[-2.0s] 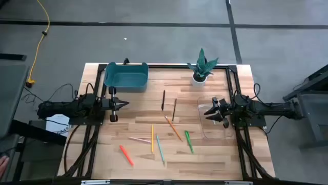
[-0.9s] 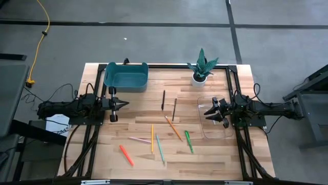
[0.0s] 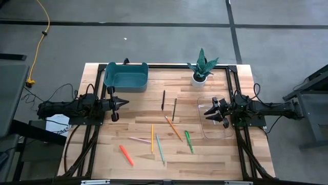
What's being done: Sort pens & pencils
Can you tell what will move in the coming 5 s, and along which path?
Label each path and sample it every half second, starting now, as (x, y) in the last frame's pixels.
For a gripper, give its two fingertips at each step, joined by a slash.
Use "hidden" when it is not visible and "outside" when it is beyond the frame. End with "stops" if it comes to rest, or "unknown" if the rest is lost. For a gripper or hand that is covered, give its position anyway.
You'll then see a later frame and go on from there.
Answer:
robot's left gripper: (129, 102)/(129, 102) (128, 101)/(128, 101) (120, 92)/(120, 92) (97, 79)/(97, 79) (98, 82)/(98, 82) (98, 89)/(98, 89) (107, 96)/(107, 96) (116, 100)/(116, 100) (120, 104)/(120, 104) (122, 106)/(122, 106) (125, 108)/(125, 108)
robot's right gripper: (205, 118)/(204, 115) (205, 118)/(204, 114) (205, 99)/(204, 99) (230, 76)/(226, 76) (220, 80)/(217, 80) (228, 85)/(224, 84) (194, 94)/(193, 91) (172, 109)/(174, 107) (163, 112)/(166, 109) (166, 106)/(169, 104) (169, 111)/(172, 108)

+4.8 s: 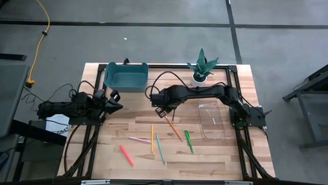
robot's left gripper: (123, 107)/(123, 107) (125, 113)/(125, 113) (127, 115)/(127, 115) stops
robot's right gripper: (169, 108)/(172, 105) (167, 115)/(171, 113) (168, 104)/(172, 103) (171, 100)/(174, 100) (172, 100)/(175, 99) (169, 93)/(173, 93) (173, 102)/(177, 101) (174, 104)/(177, 105) (177, 105)/(181, 106) (178, 108)/(181, 109) (173, 105)/(177, 105)

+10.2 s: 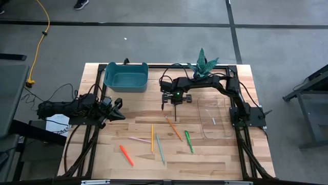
dark pencil: (175, 109) (172, 107) (174, 102) (179, 102) (187, 102) (200, 111) (209, 119) (209, 119) (205, 117) (202, 116) (202, 116)
robot's right gripper: (175, 105)/(175, 105) (171, 102)/(171, 102) (173, 96)/(173, 96) (177, 97)/(177, 97) (186, 91)/(186, 91) (201, 102)/(201, 102) (211, 112)/(211, 112) (212, 110)/(212, 110) (207, 109)/(211, 110) (180, 110)/(183, 110) (174, 118)/(177, 117)

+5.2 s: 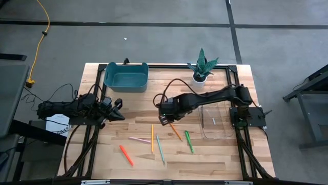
robot's right gripper: (170, 119)/(174, 118) (171, 128)/(175, 126) (174, 135)/(177, 133) (175, 136)/(178, 133) (172, 131)/(175, 129) (169, 127)/(173, 125) (171, 128)/(175, 126) stops

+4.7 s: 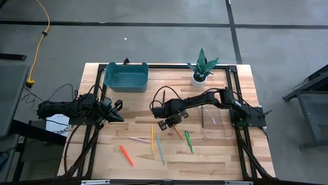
orange pencil: (175, 127) (175, 127) (175, 127) (175, 127) (174, 119) (174, 110) (176, 104) (182, 98) (198, 104) (208, 116) (210, 121)
robot's right gripper: (172, 126)/(174, 125) (172, 127)/(174, 126) (173, 127)/(174, 126) (173, 126)/(173, 126) (166, 119)/(167, 119) (166, 108)/(166, 108) (174, 99)/(175, 98) (179, 91)/(179, 91) (201, 95)/(202, 95) (208, 111)/(209, 111) (208, 116)/(209, 116)

